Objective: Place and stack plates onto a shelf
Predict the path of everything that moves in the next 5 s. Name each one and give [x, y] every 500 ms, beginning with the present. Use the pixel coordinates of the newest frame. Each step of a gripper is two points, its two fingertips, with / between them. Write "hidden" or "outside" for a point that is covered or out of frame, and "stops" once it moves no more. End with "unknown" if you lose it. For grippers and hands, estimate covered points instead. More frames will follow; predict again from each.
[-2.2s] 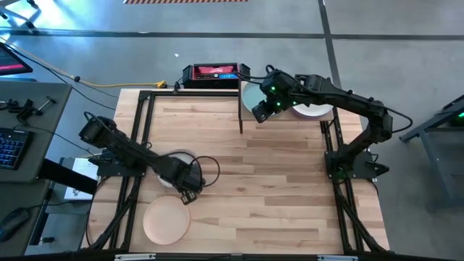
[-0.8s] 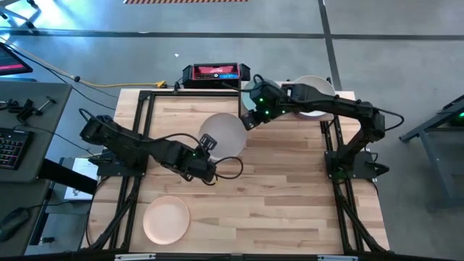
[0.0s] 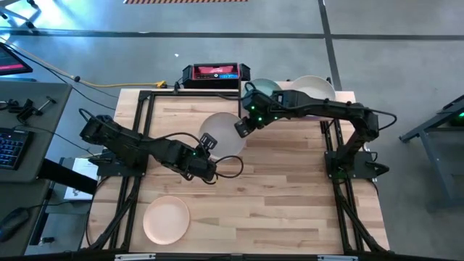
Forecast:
grey plate: [222, 136] [222, 136] [222, 136] [223, 137] [224, 139] [225, 140] [232, 129] [240, 117] [248, 106] [264, 93] [264, 92]
robot's left gripper: [209, 153]/[209, 153] [209, 154]/[209, 154] [209, 153]/[209, 154] [210, 156]/[209, 157] [209, 158]/[209, 160] [214, 158]/[213, 160] [215, 156]/[214, 164] [219, 152]/[218, 160] [216, 147]/[217, 155] [216, 147]/[217, 155] [217, 141]/[219, 148]
robot's right gripper: [241, 127]/[245, 125] [242, 129]/[243, 128] [242, 128]/[242, 128] [242, 128]/[242, 128] [242, 127]/[242, 127] [242, 127]/[242, 127] [244, 125]/[244, 125] [249, 121]/[249, 121] [267, 97]/[267, 97] [282, 84]/[282, 84] [284, 85]/[284, 85]

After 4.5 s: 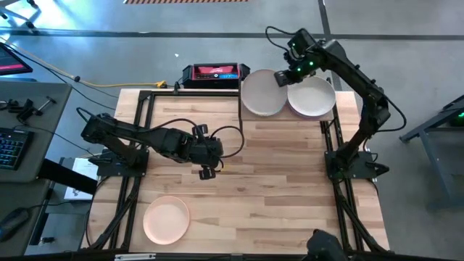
robot's left gripper: [216, 147]/[217, 155] [217, 141]/[219, 148] [217, 140]/[220, 147] [217, 140]/[220, 147] [217, 140]/[220, 147] [205, 147]/[207, 155] [188, 171]/[190, 178] [173, 187]/[175, 194] [168, 192]/[169, 199] stops
robot's right gripper: [282, 84]/[282, 84] [284, 85]/[284, 85] [281, 86]/[281, 86] [281, 86]/[281, 86] [279, 87]/[282, 86] [276, 86]/[279, 85] [272, 110]/[274, 108] [267, 134]/[269, 131] [263, 157]/[265, 154] [261, 170]/[263, 167] [261, 170]/[263, 167]

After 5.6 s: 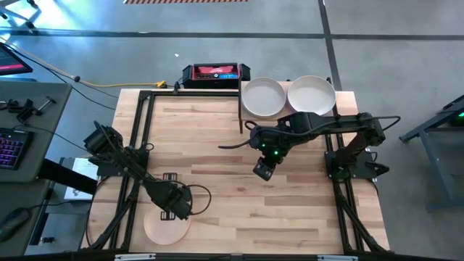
pink plate: [167, 220] [169, 221] [176, 223] [186, 216] [199, 199] [210, 177] [223, 168] [225, 164] [227, 163] [229, 164] [232, 166]
robot's left gripper: [172, 193]/[172, 200] [172, 196]/[172, 197] [176, 200]/[176, 200] [180, 194]/[180, 194] [187, 180]/[187, 180] [194, 163]/[194, 163] [206, 155]/[206, 155] [208, 151]/[208, 151] [209, 151]/[209, 151] [210, 151]/[210, 151] [217, 152]/[218, 152]
robot's right gripper: [261, 170]/[263, 167] [261, 171]/[263, 167] [261, 169]/[263, 166] [261, 169]/[264, 166] [261, 168]/[263, 164] [253, 153]/[258, 147] [243, 151]/[248, 145] [241, 152]/[246, 146] [243, 153]/[245, 150] [244, 151]/[244, 150] [248, 151]/[248, 151]

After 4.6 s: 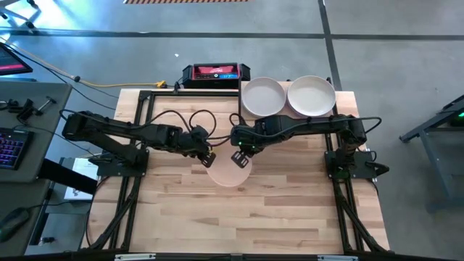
pink plate: [229, 165] [233, 167] [238, 164] [243, 162] [247, 150] [254, 132] [260, 113] [265, 94] [264, 88] [264, 91] [265, 93]
robot's left gripper: [210, 150]/[211, 151] [217, 152]/[218, 153] [218, 155]/[220, 157] [221, 146]/[224, 149] [223, 140]/[225, 145] [225, 136]/[228, 140] [227, 139]/[230, 142] [227, 138]/[231, 141] [228, 132]/[231, 135] stops
robot's right gripper: [244, 151]/[244, 151] [248, 151]/[249, 151] [248, 151]/[248, 150] [255, 146]/[255, 146] [259, 133]/[259, 133] [268, 118]/[268, 118] [274, 105]/[274, 105] [282, 81]/[282, 81] [282, 75]/[282, 75] [281, 80]/[281, 80] [280, 81]/[280, 81]

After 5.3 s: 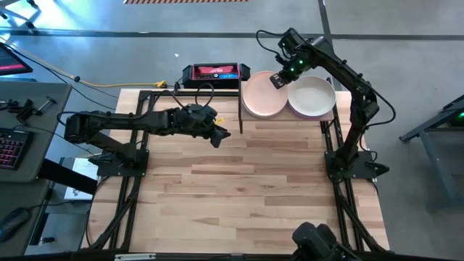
robot's right gripper: [281, 82]/[281, 82] [280, 83]/[280, 83] [283, 80]/[283, 80] [281, 80]/[281, 80] [279, 83]/[279, 83] [280, 82]/[280, 82] [279, 84]/[279, 84] [280, 83]/[280, 83] [281, 87]/[281, 87] [280, 90]/[280, 90] [279, 92]/[279, 92]

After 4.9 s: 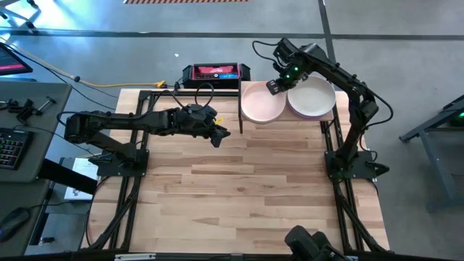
robot's right gripper: [279, 91]/[279, 91] [279, 91]/[279, 91] [279, 91]/[279, 91] [278, 91]/[279, 90] [276, 84]/[279, 83] [278, 77]/[281, 75] [281, 89]/[283, 87] [285, 110]/[287, 108] [281, 108]/[283, 106] [282, 108]/[285, 107] [266, 110]/[269, 108]

